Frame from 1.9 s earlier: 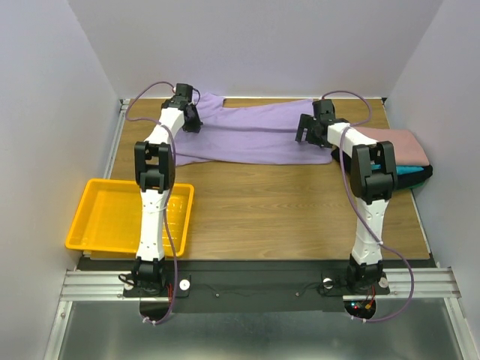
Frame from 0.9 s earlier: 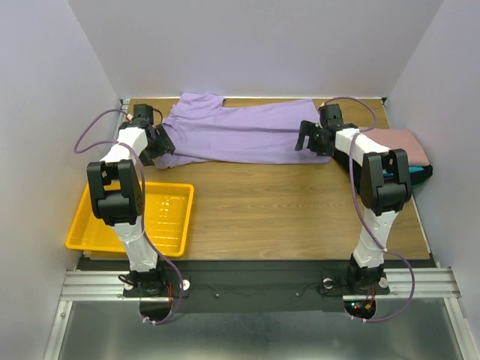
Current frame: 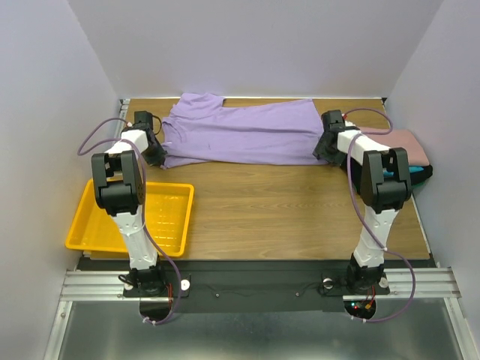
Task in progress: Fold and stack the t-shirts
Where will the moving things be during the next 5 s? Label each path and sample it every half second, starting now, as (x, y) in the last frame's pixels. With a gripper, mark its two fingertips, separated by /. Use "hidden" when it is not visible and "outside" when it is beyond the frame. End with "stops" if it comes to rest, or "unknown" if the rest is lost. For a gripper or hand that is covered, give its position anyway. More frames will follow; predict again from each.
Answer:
lavender t-shirt: (241, 133) (239, 134) (235, 138) (234, 139) stops
robot's left gripper: (162, 164)/(162, 164) (156, 161)/(156, 160) (149, 168)/(149, 168) (136, 170)/(153, 159) (159, 149)/(174, 140) (157, 160)/(169, 154) (164, 159)/(164, 159) (165, 150)/(165, 150) (167, 142)/(167, 142) (165, 160)/(165, 160) (165, 169)/(168, 168)
robot's right gripper: (318, 157)/(331, 164) (323, 157)/(323, 157) (322, 165)/(323, 166) (309, 157)/(330, 166) (304, 153)/(325, 160) stops

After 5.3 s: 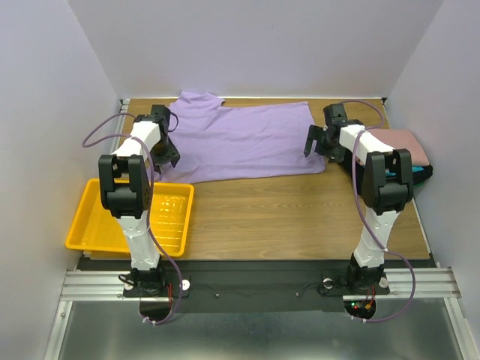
robot's left gripper: (160, 173)/(175, 166) (160, 148)/(177, 138) (153, 161)/(161, 156) (167, 153)/(167, 153) (187, 131)/(187, 131) (197, 122)/(197, 122) (187, 119)/(187, 119) (163, 124)/(185, 118) (192, 133)/(214, 130) (195, 149)/(205, 147) (195, 152)/(202, 151)
robot's right gripper: (307, 156)/(329, 161) (307, 156)/(329, 161) (307, 156)/(329, 161) (307, 156)/(328, 161) (305, 159)/(327, 164) (304, 158)/(326, 162) (307, 160)/(330, 163) (308, 160)/(331, 163) (310, 162)/(333, 165) (310, 165)/(333, 168) (310, 166)/(333, 169)

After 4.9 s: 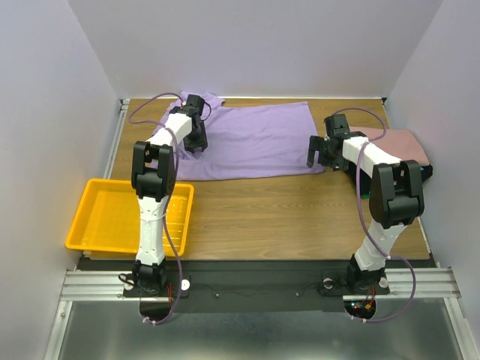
lavender t-shirt: (233, 140) (233, 141) (233, 141) (233, 141) (233, 141) (233, 141) (233, 141) (236, 145) (240, 151) stops
robot's left gripper: (195, 152)/(204, 150) (197, 154)/(197, 154) (198, 142)/(198, 142) (205, 133)/(205, 133) (210, 135)/(210, 135) (198, 134)/(219, 129) (169, 151)/(188, 139) (171, 159)/(190, 147) (164, 169)/(184, 158) (158, 165)/(178, 153) (162, 87)/(182, 77)
robot's right gripper: (310, 166)/(333, 169) (310, 166)/(333, 169) (310, 166)/(333, 169) (310, 166)/(333, 169) (309, 166)/(332, 169) (306, 164)/(329, 168) (284, 148)/(306, 151) (291, 155)/(312, 160) (295, 167)/(316, 174) (295, 165)/(317, 172) (295, 116)/(318, 123)

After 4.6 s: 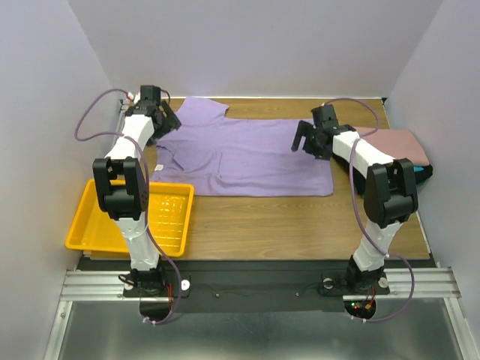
lavender t-shirt: (240, 154) (240, 154) (240, 154) (240, 154) (240, 154) (240, 154) (240, 154) (240, 154) (240, 155) (241, 157) (242, 163)
robot's left gripper: (157, 141)/(176, 128) (167, 91)/(187, 81) (174, 106)/(192, 98) (175, 116)/(188, 112) (181, 114)/(182, 114) (183, 107)/(184, 107) (182, 110)/(183, 110) (182, 109)/(183, 109) (178, 110)/(179, 110) (175, 119)/(176, 118) (167, 124)/(168, 124)
robot's right gripper: (294, 149)/(316, 156) (294, 116)/(316, 122) (294, 123)/(316, 128) (294, 124)/(316, 129) (300, 125)/(321, 130) (307, 113)/(327, 118) (311, 115)/(320, 117) (315, 115)/(315, 115) (319, 120)/(319, 120) (326, 126)/(326, 126) (335, 134)/(335, 134)

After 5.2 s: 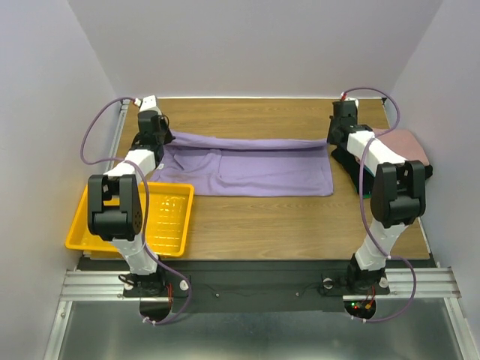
lavender t-shirt: (242, 166) (242, 169) (242, 169) (242, 169) (242, 169) (243, 169) (256, 174) (254, 190) stops
robot's left gripper: (166, 131)/(167, 131) (163, 139)/(164, 139) (161, 155)/(166, 153) (149, 167)/(163, 157) (163, 145)/(180, 133) (182, 140)/(199, 129) (219, 123)/(235, 113) (233, 117)/(246, 103) (241, 112)/(253, 99) (218, 90)/(236, 78) (208, 131)/(225, 120)
robot's right gripper: (336, 139)/(336, 139) (336, 146)/(336, 146) (330, 159)/(331, 159) (311, 154)/(333, 160) (283, 144)/(303, 147) (282, 159)/(302, 163) (280, 187)/(299, 192) (271, 226)/(289, 228) (267, 228)/(286, 229) (251, 180)/(273, 179) (246, 179)/(267, 176)

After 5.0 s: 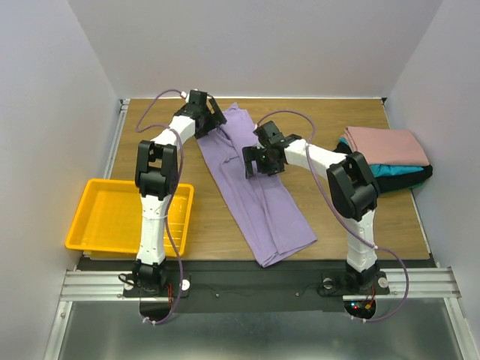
lavender t-shirt: (252, 187) (255, 188) (253, 184) (249, 179) (247, 177) (247, 177) (247, 177) (247, 177) (247, 177) (246, 172) (244, 161)
robot's left gripper: (208, 133)/(225, 122) (222, 120)/(237, 110) (233, 111)/(243, 96) (224, 105)/(232, 89) (220, 92)/(231, 76) (221, 143)/(239, 132) (219, 229)/(237, 220) (231, 252)/(246, 246) (240, 255)/(242, 254) (242, 246)/(242, 246) (238, 211)/(238, 211)
robot's right gripper: (246, 178)/(267, 175) (247, 183)/(267, 181) (242, 184)/(262, 186) (244, 164)/(265, 169) (246, 153)/(268, 153) (272, 197)/(294, 198) (279, 232)/(299, 234) (285, 240)/(298, 242) (291, 242)/(296, 243) (290, 233)/(290, 233) (279, 195)/(279, 195)

